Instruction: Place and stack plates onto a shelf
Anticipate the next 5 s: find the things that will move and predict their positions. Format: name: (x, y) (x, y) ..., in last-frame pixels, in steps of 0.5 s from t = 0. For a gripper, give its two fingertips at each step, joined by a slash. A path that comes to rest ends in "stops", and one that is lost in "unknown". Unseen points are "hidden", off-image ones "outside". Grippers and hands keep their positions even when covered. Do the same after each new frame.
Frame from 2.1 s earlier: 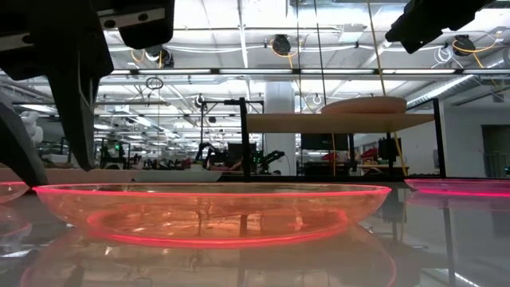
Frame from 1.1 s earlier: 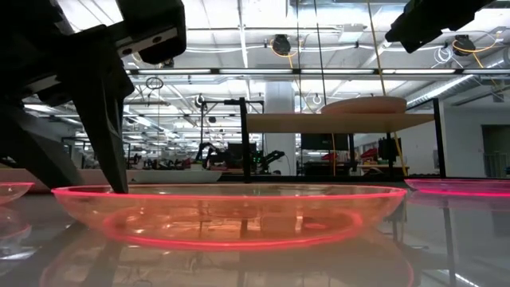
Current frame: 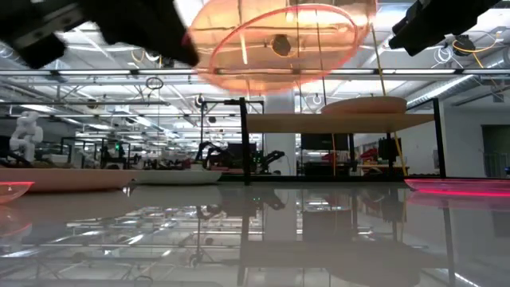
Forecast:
translucent orange plate: (280, 37) (287, 24) (294, 11) (295, 41) (294, 76) (289, 90) (284, 97) (282, 102) (283, 111) stops
robot's left gripper: (196, 60)/(195, 61) (255, 30)/(255, 31) (274, 18)/(274, 18) (280, 46)/(280, 46) (282, 88)/(282, 88) (276, 99)/(276, 99) (276, 100)/(276, 101) (273, 104)/(273, 105) (273, 103)/(273, 106) (272, 97)/(273, 102) (244, 58)/(243, 61)
robot's right gripper: (392, 43)/(391, 44) (405, 66)/(404, 66) (410, 69)/(409, 70) (413, 72)/(412, 73) (415, 67)/(414, 68) (415, 67)/(414, 68) (415, 67)/(414, 68) (415, 67)/(414, 68) (415, 67)/(414, 68) (415, 67)/(414, 68) (418, 76)/(417, 76)

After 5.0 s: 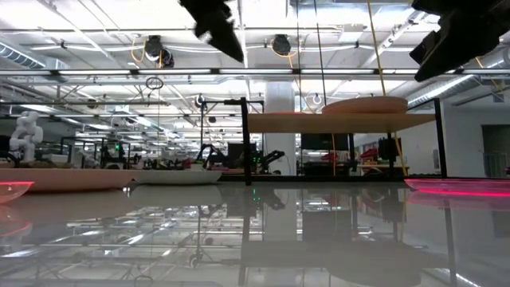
white plate: (176, 176) (176, 176) (176, 176) (176, 176) (176, 176) (175, 176) (174, 176) (172, 166) (169, 143) (176, 124) (181, 100)
robot's left gripper: (244, 58)/(243, 61) (193, 78)/(188, 78) (173, 135)/(166, 138) (179, 151)/(176, 155) (172, 165)/(169, 170) (171, 170)/(168, 174) (168, 182)/(165, 186) (167, 173)/(167, 174) (135, 140)/(134, 140) (117, 104)/(115, 104) (82, 68)/(80, 68)
robot's right gripper: (418, 76)/(417, 76) (416, 75)/(416, 76) (419, 74)/(418, 75) (415, 68)/(414, 69) (415, 68)/(414, 69) (415, 68)/(414, 69) (414, 67)/(413, 68) (414, 67)/(413, 67) (405, 42)/(404, 43) (366, 35)/(365, 36) (321, 27)/(309, 36)

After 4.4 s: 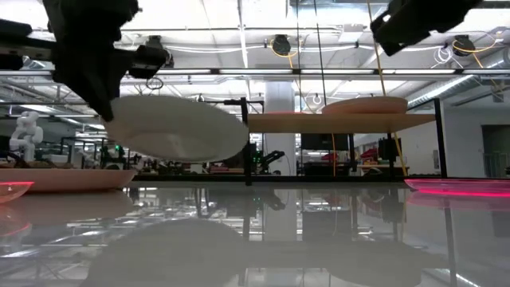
white plate: (175, 128) (180, 104) (185, 81) (197, 86) (219, 98) (255, 78) (326, 69) (346, 33) (334, 23) (345, 52) (355, 77)
robot's left gripper: (113, 118)/(112, 118) (94, 73)/(92, 74) (78, 92)/(75, 92) (86, 91)/(80, 92) (154, 80)/(130, 84) (193, 30)/(153, 32) (213, 11)/(194, 6) (200, 40)/(181, 27) (204, 33)/(185, 18) (205, 35)/(188, 21) (210, 40)/(195, 27)
robot's right gripper: (377, 35)/(376, 36) (327, 31)/(320, 37) (299, 57)/(281, 65) (289, 95)/(283, 96) (287, 94)/(287, 94) (317, 57)/(317, 57) (378, 40)/(378, 40) (379, 4)/(379, 5) (358, 8)/(358, 8) (362, 48)/(362, 48) (367, 72)/(367, 72)

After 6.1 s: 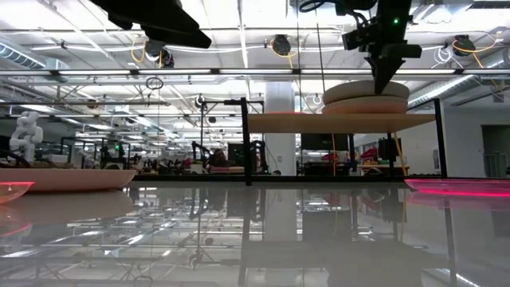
translucent magenta plate: (467, 187) (467, 187) (467, 187) (467, 187) (467, 187) (467, 188) (469, 187) (472, 187) (453, 168) (384, 108) (341, 76)
robot's left gripper: (209, 43)/(195, 29) (208, 43)/(194, 30) (206, 48)/(192, 35) (195, 71)/(181, 59) (200, 60)/(188, 43) (205, 52)/(193, 33) stops
robot's right gripper: (378, 92)/(378, 92) (370, 90)/(369, 88) (373, 72)/(372, 72) (402, 52)/(396, 56) (490, 119)/(476, 118) outside/(502, 174) outside outside (479, 157)/(479, 157) (403, 86)/(403, 86) (355, 58)/(354, 58)

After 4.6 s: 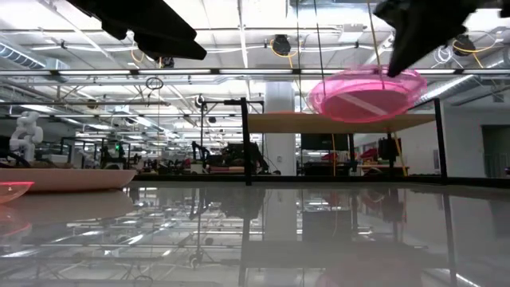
translucent magenta plate: (367, 94) (335, 72) (308, 54) (291, 62) (284, 90) (281, 103) (282, 106) (282, 110) stops
robot's left gripper: (204, 53)/(192, 36) (204, 53)/(192, 36) (204, 53)/(192, 36) (204, 53)/(192, 36) (204, 53)/(192, 35) (204, 53)/(192, 35) (204, 54)/(192, 35) (203, 54)/(192, 35) (202, 57)/(190, 39) (154, 120)/(138, 116) (106, 148)/(93, 152)
robot's right gripper: (389, 77)/(389, 77) (348, 55)/(348, 55) (321, 45)/(321, 45) (301, 52)/(301, 52) (294, 83)/(294, 83) (290, 104)/(290, 104) (289, 104)/(289, 104) (289, 100)/(287, 96) (291, 73)/(290, 70) (314, 55)/(313, 56) (336, 45)/(333, 49)

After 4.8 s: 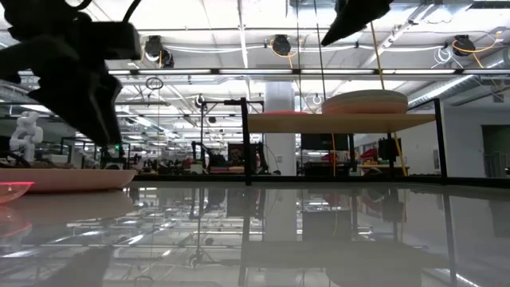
opaque pale pink plate: (56, 179) (56, 179) (55, 180) (54, 172) (89, 129) (181, 51) (237, 20) (271, 24) (292, 49) (307, 62) (310, 60)
robot's left gripper: (120, 143)/(106, 145) (73, 154)/(56, 158) (14, 185)/outside outside (51, 117)/(50, 117) (158, 33)/(158, 33) (212, 23)/(212, 23) (248, 36)/(248, 36) (259, 65)/(258, 66) (268, 75)/(267, 77) (270, 70)/(268, 72)
robot's right gripper: (326, 41)/(323, 45) (348, 48)/(342, 52) (353, 34)/(347, 40) (350, 30)/(344, 36) (356, 38)/(348, 43) (376, 40)/(368, 45) (389, 28)/(379, 34) (394, 24)/(384, 31) outside (340, 24)/(336, 23) (341, 45)/(338, 43)

